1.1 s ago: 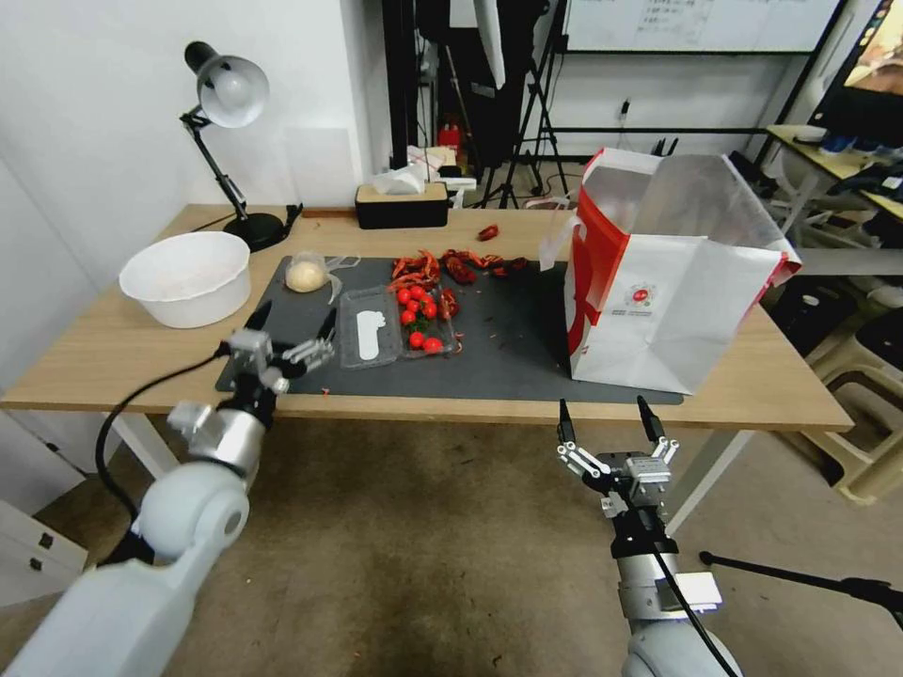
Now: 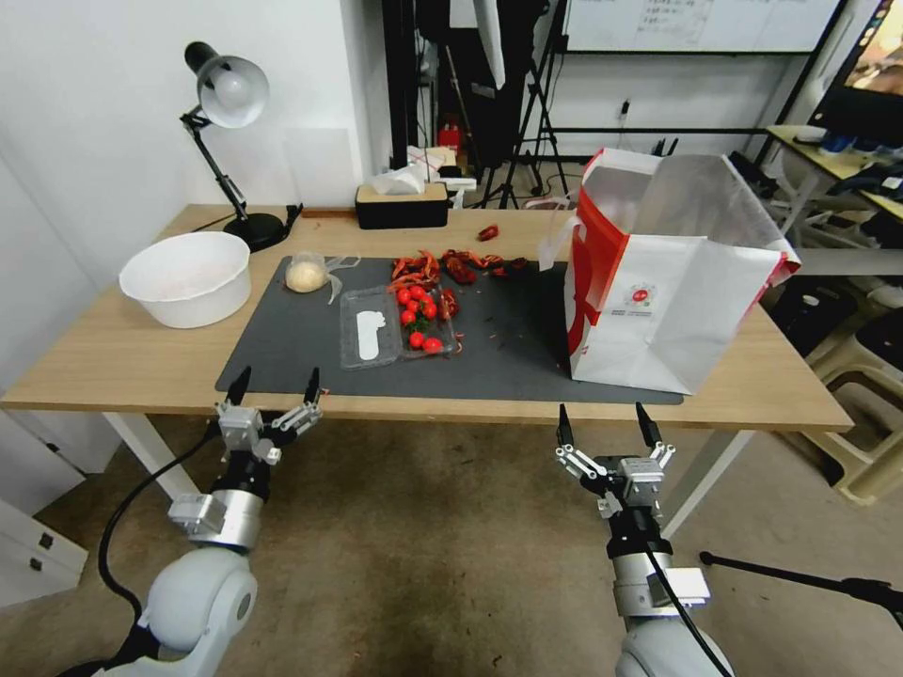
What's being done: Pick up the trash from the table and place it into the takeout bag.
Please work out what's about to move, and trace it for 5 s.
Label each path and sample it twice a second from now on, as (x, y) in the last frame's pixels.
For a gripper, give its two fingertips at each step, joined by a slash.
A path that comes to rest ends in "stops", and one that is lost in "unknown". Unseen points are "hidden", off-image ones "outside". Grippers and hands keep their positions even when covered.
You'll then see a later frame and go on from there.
bun in clear plastic bag: (309, 274) (309, 274) (309, 274) (309, 274) (309, 274) (310, 272) (378, 245) (491, 203) (604, 161) (655, 172) hidden
robot's left gripper: (253, 369)/(317, 370) (277, 320)/(337, 327) (272, 269)/(324, 272) (288, 261)/(335, 261) (278, 264)/(323, 264) (292, 274)/(317, 274) (302, 265)/(305, 265) (405, 190)/(407, 191) (572, 131)/(574, 132) (642, 178)/(644, 179) (626, 178)/(650, 197)
robot's right gripper: (634, 405)/(561, 408) (638, 407)/(565, 409) (634, 401)/(561, 404) (636, 401)/(564, 403) (641, 401)/(569, 402) (644, 401)/(572, 402) (645, 400)/(573, 401) (645, 401)/(573, 401) (646, 400)/(573, 400) (652, 399)/(579, 397) (652, 397)/(578, 394)

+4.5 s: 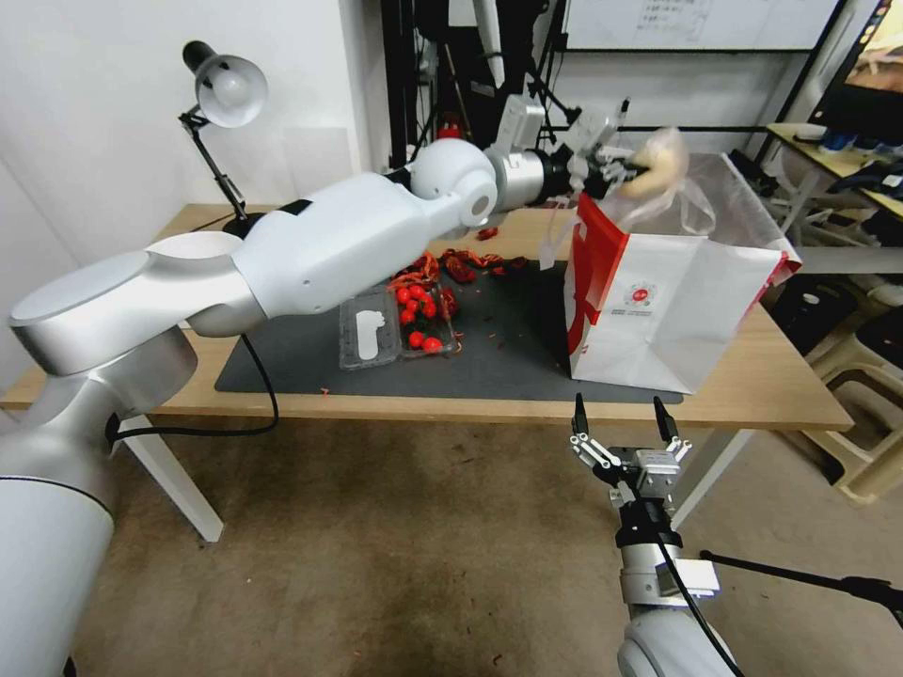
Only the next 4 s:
robot's left gripper: (644, 174)/(645, 175) (626, 178)/(650, 197) (588, 116)/(644, 139) (484, 130)/(539, 136) (405, 156)/(458, 158) (317, 242)/(373, 247) (280, 298)/(341, 304) (233, 339)/(298, 340) (226, 373)/(292, 372)

